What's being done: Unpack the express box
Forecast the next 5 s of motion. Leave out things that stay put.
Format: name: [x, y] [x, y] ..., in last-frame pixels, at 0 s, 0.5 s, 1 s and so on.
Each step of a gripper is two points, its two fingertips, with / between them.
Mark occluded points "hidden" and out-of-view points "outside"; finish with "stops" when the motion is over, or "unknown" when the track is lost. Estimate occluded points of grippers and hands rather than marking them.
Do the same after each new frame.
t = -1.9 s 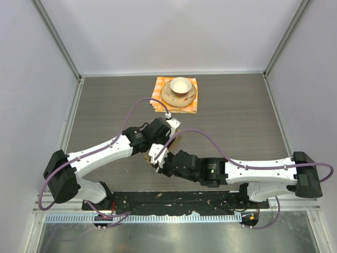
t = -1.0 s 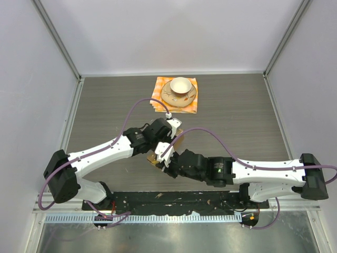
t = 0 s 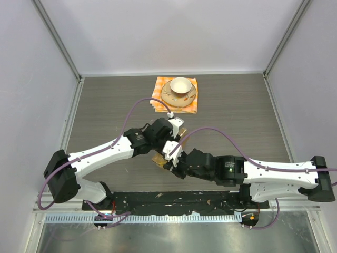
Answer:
brown cardboard box: [170, 147] [170, 147] [161, 148] [156, 151] [156, 154] [156, 155] [156, 155] [156, 155] [156, 156] stops
yellow utility knife: hidden hidden hidden hidden [187, 143] [187, 144] [186, 144] [186, 144] [185, 145] [183, 145] [182, 148]
robot's left gripper: [168, 148]/[174, 152] [170, 147]/[175, 150] [159, 146]/[164, 151] [155, 147]/[158, 153] [156, 152]/[158, 159] [157, 150]/[160, 157] [157, 151]/[160, 158] [157, 151]/[160, 158] [157, 152]/[159, 159] [152, 151]/[155, 158] [151, 153]/[154, 159]
robot's right gripper: [165, 166]/[167, 163] [168, 165]/[169, 162] [187, 166]/[188, 163] [196, 141]/[199, 139] [186, 142]/[189, 140] [181, 146]/[183, 144] [182, 146]/[184, 144] [182, 146]/[184, 144] [180, 147]/[183, 145] [177, 147]/[179, 146] [176, 152]/[179, 151]

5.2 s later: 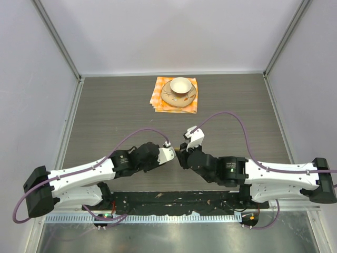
brown cardboard box: [155, 159] [153, 160] [153, 161] [155, 160] [159, 159] [164, 157] [164, 157] [165, 157] [166, 156] [166, 156] [163, 154]
yellow utility knife: [182, 150] [180, 155] [179, 157] [184, 161] [190, 164] [196, 166] [194, 167] [188, 163] [185, 160] [184, 156] [182, 144]
robot's left gripper: [151, 154]/[154, 160] [152, 156]/[155, 163] [150, 156]/[153, 162] [148, 156]/[151, 163] [150, 145]/[154, 151] [158, 149]/[164, 164] [153, 147]/[161, 164] [145, 149]/[153, 167] [144, 158]/[149, 175] [146, 158]/[151, 174] [145, 154]/[148, 164]
robot's right gripper: [176, 153]/[179, 152] [177, 157]/[180, 155] [177, 162]/[180, 160] [178, 166]/[181, 164] [187, 179]/[189, 177] [197, 172]/[199, 170] [195, 173]/[197, 171] [189, 169]/[191, 167] [185, 165]/[187, 163] [186, 162]/[188, 160] [184, 149]/[186, 147]

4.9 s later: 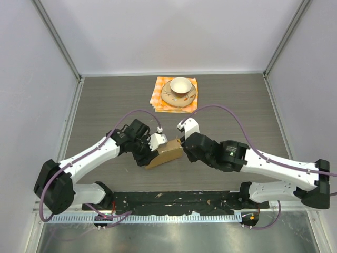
brown cardboard box: [164, 154] [158, 155] [152, 154] [154, 154] [159, 159] [163, 158] [165, 157] [164, 154] [164, 151] stops
yellow utility knife: [183, 144] [176, 142] [175, 144] [178, 148] [185, 149] [191, 148] [195, 147] [195, 145] [189, 144] [187, 144] [184, 144]
robot's left gripper: [145, 154]/[149, 164] [140, 156]/[144, 166] [146, 137]/[150, 148] [153, 145]/[156, 156] [167, 146]/[171, 161] [171, 143]/[176, 163] [160, 143]/[166, 162] [161, 145]/[164, 155] [158, 139]/[164, 146] stops
robot's right gripper: [185, 149]/[188, 148] [176, 144]/[179, 142] [176, 151]/[178, 150] [177, 153]/[179, 151] [187, 152]/[189, 151] [192, 152]/[195, 151] [193, 151]/[196, 150] [196, 150]/[199, 149] [187, 150]/[190, 148] [181, 150]/[184, 148] [183, 149]/[185, 147]

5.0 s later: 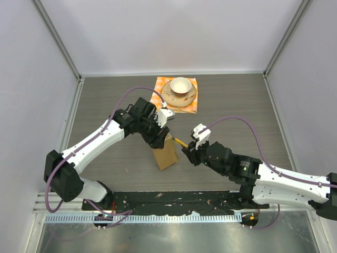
brown cardboard box: [164, 151] [164, 151] [164, 151] [164, 151] [164, 151] [163, 147] [163, 144] stops
yellow utility knife: [184, 144] [183, 145] [182, 145] [181, 147] [180, 148] [181, 145] [186, 144] [196, 142] [193, 143] [182, 144] [174, 146]
robot's left gripper: [158, 140]/[163, 147] [158, 140]/[163, 147] [158, 140]/[163, 147] [159, 141]/[164, 149] [158, 141]/[163, 150] [158, 139]/[163, 148] [157, 136]/[162, 145] [156, 136]/[162, 148] [157, 134]/[165, 152] [162, 124]/[163, 148] [163, 141]/[161, 157]
robot's right gripper: [183, 149]/[185, 147] [182, 149]/[185, 147] [181, 149]/[184, 147] [185, 156]/[187, 154] [184, 157]/[186, 155] [183, 154]/[185, 152] [186, 149]/[189, 147] [195, 148]/[197, 147] [193, 148]/[196, 147] [180, 149]/[182, 148] [173, 152]/[174, 150]

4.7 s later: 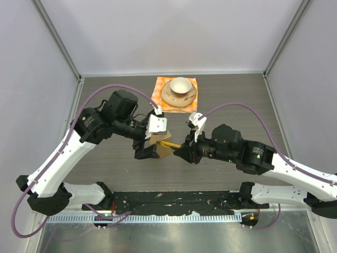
yellow utility knife: [173, 146] [174, 146] [176, 141] [177, 114] [177, 116] [176, 117] [179, 119] [186, 122] [193, 125] [194, 127] [195, 130]
robot's left gripper: [162, 134]/[160, 157] [161, 149]/[161, 150] [162, 142]/[162, 143] [165, 127]/[165, 128] [165, 130]/[165, 130] [164, 131]/[164, 131] [163, 124]/[163, 138] [149, 126]/[157, 143] [151, 128]/[159, 146] [153, 131]/[160, 149] [158, 138]/[161, 146]
robot's right gripper: [175, 152]/[176, 150] [174, 154]/[175, 152] [175, 150]/[186, 134] [171, 141]/[183, 125] [165, 127]/[172, 116] [161, 120]/[164, 115] [162, 121]/[163, 118] [182, 122]/[184, 120] [186, 125]/[188, 123] [186, 127]/[188, 125] [188, 130]/[190, 128]

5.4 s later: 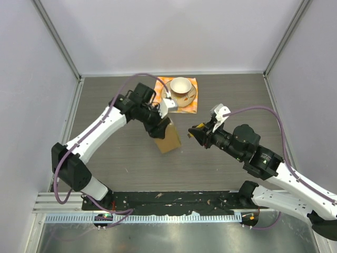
brown cardboard box: [166, 137] [182, 138] [185, 134] [184, 136] stops
yellow utility knife: [197, 130] [201, 109] [187, 113] [182, 118] [183, 115] [183, 115] [184, 115] [185, 114] [184, 115] stops
robot's left gripper: [161, 129]/[164, 137] [172, 133]/[175, 135] [175, 128]/[176, 131] [174, 131]/[174, 133] stops
robot's right gripper: [190, 129]/[192, 127] [189, 108]/[191, 105] [170, 117]/[172, 114] [171, 115]/[173, 112] [171, 112]/[174, 108] [170, 112]/[173, 109] [172, 112]/[174, 108] stops

